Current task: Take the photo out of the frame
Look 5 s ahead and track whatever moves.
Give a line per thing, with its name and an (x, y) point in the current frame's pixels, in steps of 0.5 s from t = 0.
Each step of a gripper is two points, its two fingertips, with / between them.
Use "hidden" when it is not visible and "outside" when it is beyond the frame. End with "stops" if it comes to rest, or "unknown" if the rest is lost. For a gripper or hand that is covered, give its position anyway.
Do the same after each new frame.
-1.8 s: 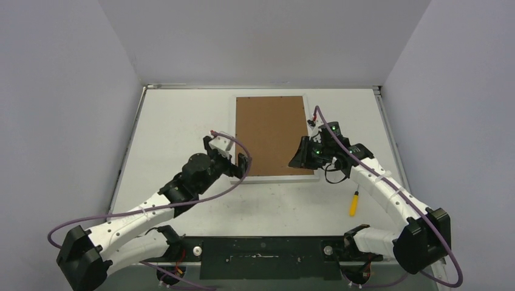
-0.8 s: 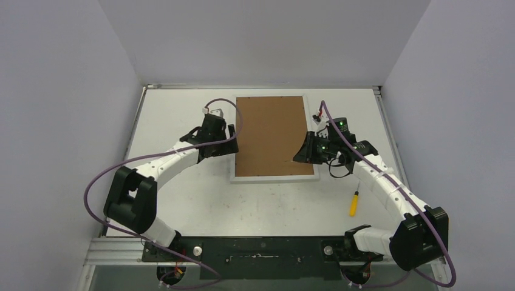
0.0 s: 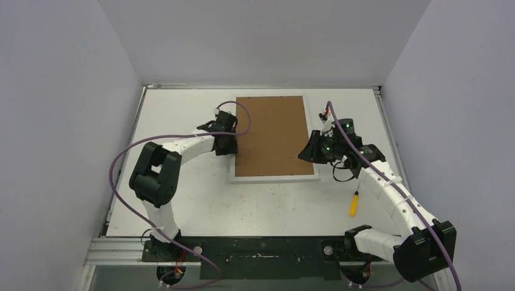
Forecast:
white picture frame with brown backing: (273, 137) (270, 141) (268, 145) (268, 145) (268, 145) (263, 148) (263, 148) (267, 147) (271, 147) stops
thin clear-handled screwdriver: (299, 158) (302, 161) (308, 163) (324, 160) (324, 168) (320, 175) (322, 176) (307, 173) (291, 169) (278, 168) (270, 172)
robot's left gripper: (226, 153)/(234, 152) (227, 162)/(230, 162) (223, 162)/(232, 161) (209, 158)/(232, 153) (212, 161)/(230, 155) (220, 159)/(235, 155) (215, 158)/(229, 154) (221, 159)/(227, 158) (234, 157)/(237, 157) (231, 159)/(240, 158) (229, 162)/(241, 159)
robot's right gripper: (300, 156)/(303, 157) (304, 161)/(307, 161) (309, 162)/(312, 162) (331, 153)/(334, 154) (324, 168)/(327, 169) (318, 175)/(322, 176) (321, 176)/(324, 177) (324, 163)/(328, 164) (289, 165)/(293, 165) (276, 168)/(279, 168) (270, 172)/(272, 172)

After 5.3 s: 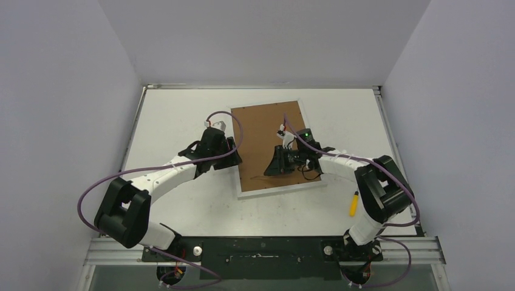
thin clear-handled screwdriver: (265, 174) (260, 174) (257, 174) (258, 174) (258, 174) (256, 174) (255, 175) (254, 175) (254, 175) (254, 175) (251, 170)
robot's left gripper: (230, 163)/(241, 160) (231, 166)/(240, 164) (231, 169)/(238, 167) (232, 170)/(237, 169) (232, 170)/(237, 169) (232, 170)/(237, 169) (231, 169)/(239, 168) (229, 179)/(233, 178) (232, 181)/(235, 180) stops
robot's right gripper: (265, 174)/(267, 174) (261, 174)/(263, 174) (258, 174)/(259, 174) (259, 173)/(260, 173) (259, 174)/(261, 174) (257, 175)/(259, 175) (257, 175)/(259, 175) (255, 175)/(257, 175) stops

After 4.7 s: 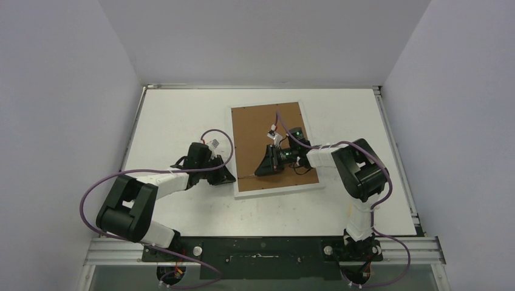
thin clear-handled screwdriver: (254, 174) (248, 165) (246, 165) (249, 168) (276, 161) (267, 155) (262, 163) (266, 173) (269, 182) (270, 180) (273, 172)
robot's left gripper: (234, 180)/(236, 179) (235, 180)/(237, 179) (240, 180)/(242, 180) (243, 182)/(244, 181) (240, 175)/(244, 175) (255, 167)/(264, 173) (260, 170)/(261, 170) (255, 179)/(256, 181) (259, 186)/(259, 188) (258, 183)/(259, 189) (236, 163)/(258, 172)
robot's right gripper: (255, 174)/(257, 175) (247, 165)/(249, 165) (240, 162)/(243, 161) (246, 167)/(249, 166) (274, 156)/(276, 157) (263, 151)/(265, 152) (260, 156)/(262, 157) (265, 173)/(278, 171) (264, 186)/(271, 185) (267, 182)/(269, 182) (274, 173)/(276, 173)

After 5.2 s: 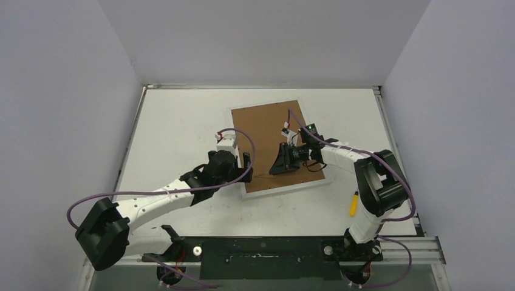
thin clear-handled screwdriver: (270, 174) (265, 174) (261, 175) (257, 175) (256, 174) (253, 173) (251, 174) (249, 176) (253, 170) (257, 163) (266, 168)
robot's left gripper: (229, 167)/(252, 169) (225, 172)/(239, 170) (225, 172)/(235, 170) (232, 175)/(236, 174) (235, 175)/(236, 175) (236, 175)/(236, 175) (236, 174)/(237, 174) (238, 172)/(238, 172) (238, 171)/(238, 171) (237, 175)/(238, 174) (234, 163)/(246, 161)
robot's right gripper: (270, 173)/(272, 173) (265, 172)/(267, 173) (261, 174)/(263, 175) (258, 175)/(259, 176) (256, 174)/(258, 175) (252, 173)/(254, 174) (247, 173)/(251, 174) (244, 176)/(248, 177) (238, 189)/(242, 190) (254, 163)/(257, 163) (267, 168)/(269, 168)

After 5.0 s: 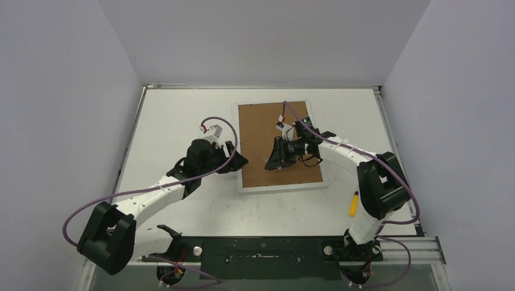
thin clear-handled screwdriver: (267, 168) (265, 166) (257, 171) (259, 170) (259, 166) (259, 162) (261, 161) (265, 159) (266, 152) (258, 153) (256, 154)
robot's left gripper: (235, 162)/(247, 160) (230, 146)/(248, 157) (248, 145)/(257, 169) (256, 162)/(256, 164) (257, 165)/(258, 166) (258, 165)/(258, 166) (257, 165)/(257, 166) (241, 149)/(258, 166) (227, 153)/(243, 150) (233, 154)/(245, 147) (228, 148)/(239, 139)
robot's right gripper: (266, 168)/(268, 168) (265, 166)/(267, 166) (257, 171)/(259, 171) (256, 171)/(259, 171) (257, 160)/(267, 160) (256, 159)/(264, 159) (258, 164)/(260, 164) (267, 158)/(269, 158) (266, 151)/(268, 151) (259, 152)/(261, 152) (257, 155)/(259, 152)

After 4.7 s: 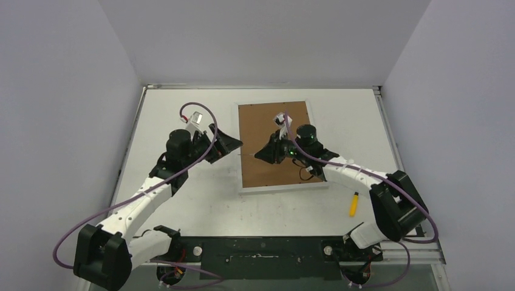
robot's left gripper: (230, 149)/(242, 142) (229, 152)/(238, 141) (238, 158)/(246, 146) (249, 157)/(251, 150) (248, 151)/(248, 150) (246, 148)/(246, 148) stops
robot's right gripper: (256, 155)/(257, 153) (258, 155)/(259, 152) (257, 155)/(259, 152) (254, 160)/(255, 156) (253, 158)/(255, 154) (248, 168)/(258, 148) (254, 147)/(261, 148) stops

